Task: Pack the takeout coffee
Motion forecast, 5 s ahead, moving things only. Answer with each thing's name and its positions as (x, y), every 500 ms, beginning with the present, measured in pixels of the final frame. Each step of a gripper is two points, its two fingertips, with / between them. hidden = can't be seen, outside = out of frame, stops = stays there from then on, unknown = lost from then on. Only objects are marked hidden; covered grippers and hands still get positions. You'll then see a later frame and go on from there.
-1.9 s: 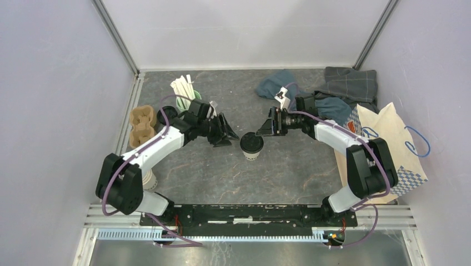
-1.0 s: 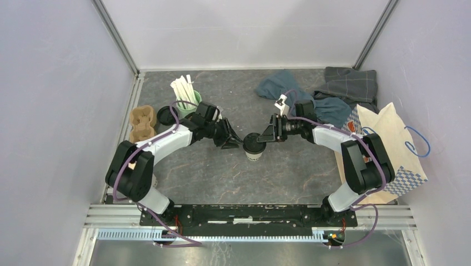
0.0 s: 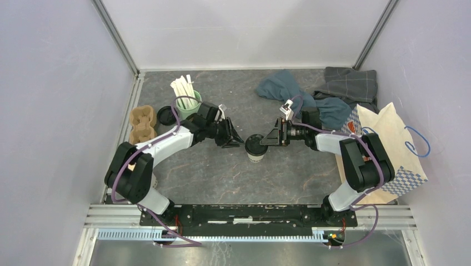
robot's right gripper: (261, 143)/(266, 144) (262, 141)/(268, 142) (264, 141)/(267, 142) (265, 141)/(270, 143) (270, 145)/(274, 146) (266, 151)/(269, 152) (265, 152)/(267, 153) (266, 150)/(269, 152) (270, 140)/(274, 142) stops

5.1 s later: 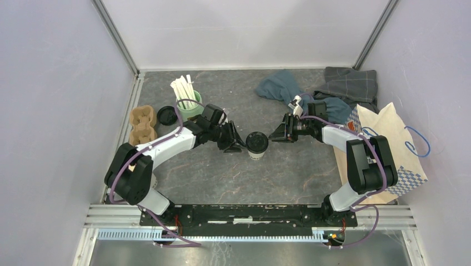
robot's left gripper: (242, 150)/(247, 148) (242, 149)/(247, 146) (242, 149)/(247, 146) (243, 148)/(247, 146) (237, 141)/(248, 136) (227, 138)/(242, 134) (225, 141)/(240, 136) (223, 142)/(239, 137) (222, 144)/(237, 139) (222, 144)/(237, 139) (219, 148)/(235, 143)
robot's right gripper: (269, 137)/(272, 140) (269, 137)/(272, 139) (269, 137)/(272, 139) (270, 152)/(273, 154) (273, 140)/(283, 139) (256, 137)/(269, 124) (246, 144)/(258, 129) (247, 145)/(259, 130) stops

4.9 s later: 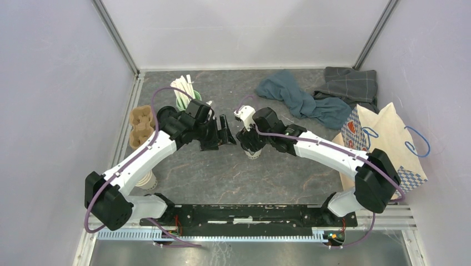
white paper coffee cup: (252, 146) (266, 133) (280, 121) (284, 117) (288, 118) (291, 118) (284, 112) (272, 104) (271, 107) (270, 109) (260, 133)
black plastic cup lid: (252, 141) (266, 128) (279, 114) (283, 111) (288, 117) (291, 117) (293, 122) (294, 128) (296, 131) stops
robot's left gripper: (220, 148)/(235, 143) (219, 148)/(235, 143) (221, 147)/(236, 143) (222, 147)/(238, 143) (222, 147)/(238, 143) (223, 147)/(238, 143) (224, 146)/(239, 142) (235, 134)/(250, 130) (256, 105)/(270, 102) (271, 100)/(271, 100) (268, 127)/(268, 127)
robot's right gripper: (246, 147)/(258, 133) (254, 136)/(268, 125) (274, 114)/(292, 108) (276, 112)/(295, 105) (282, 121)/(300, 114) (283, 116)/(299, 113) (283, 122)/(298, 121) (284, 124)/(299, 124) (287, 127)/(302, 125) (288, 131)/(302, 129) (289, 131)/(304, 129)

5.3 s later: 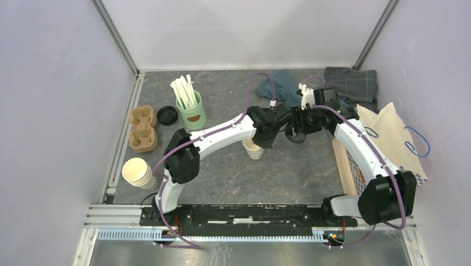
black plastic cup lid: (296, 134) (291, 137) (265, 136) (257, 139) (254, 140) (247, 138) (224, 137) (223, 137) (223, 137) (224, 137) (235, 116)
robot's left gripper: (263, 146)/(263, 146) (255, 142)/(270, 149) (219, 136)/(236, 136) (226, 142)/(241, 141) (224, 144)/(240, 142) (223, 143)/(239, 141) (222, 141)/(238, 139) (223, 131)/(235, 133) (231, 134)/(235, 135) (232, 139)/(234, 139) (242, 121)/(242, 121)
robot's right gripper: (286, 133)/(301, 130) (284, 137)/(298, 133) (253, 138)/(266, 133) (246, 141)/(260, 136) (247, 144)/(261, 138) (245, 141)/(261, 134) (245, 138)/(262, 131) (270, 130)/(288, 125) (277, 135)/(295, 130) stops

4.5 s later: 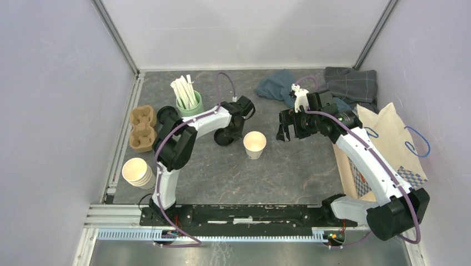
black plastic cup lid: (224, 137) (235, 116) (253, 106) (257, 105) (257, 107) (256, 107) (255, 108) (255, 108) (255, 113) (255, 124) (255, 136)
robot's left gripper: (232, 139)/(234, 139) (241, 122)/(241, 122) (256, 94)/(256, 94) (256, 99)/(256, 99) (256, 101)/(256, 101) (257, 102)/(257, 102) (257, 103)/(257, 103) (257, 104)/(257, 104) (256, 108)/(257, 104) (224, 123)/(236, 114) (217, 134)/(230, 127)
robot's right gripper: (277, 137)/(294, 132) (277, 137)/(295, 131) (265, 115)/(277, 107) (261, 108)/(271, 103) (258, 106)/(267, 101) (255, 107)/(262, 102) (254, 108)/(263, 102) (254, 109)/(262, 102) (254, 111)/(263, 105) (254, 125)/(268, 120) (248, 138)/(263, 127)

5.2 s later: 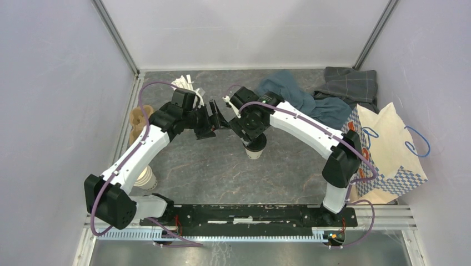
robot's left gripper: (216, 134)/(230, 127) (215, 135)/(229, 129) (214, 136)/(229, 130) (214, 136)/(229, 130) (214, 136)/(229, 130) (215, 137)/(229, 131) (239, 143)/(251, 137) (244, 140)/(251, 136) stops
robot's right gripper: (247, 142)/(261, 131) (247, 142)/(261, 130) (249, 144)/(262, 132) (248, 144)/(261, 132) (247, 144)/(261, 132) (246, 139)/(262, 125) (267, 141)/(277, 139) (263, 136)/(268, 136) (264, 136)/(267, 137) (261, 134)/(267, 136) (259, 133)/(263, 134)

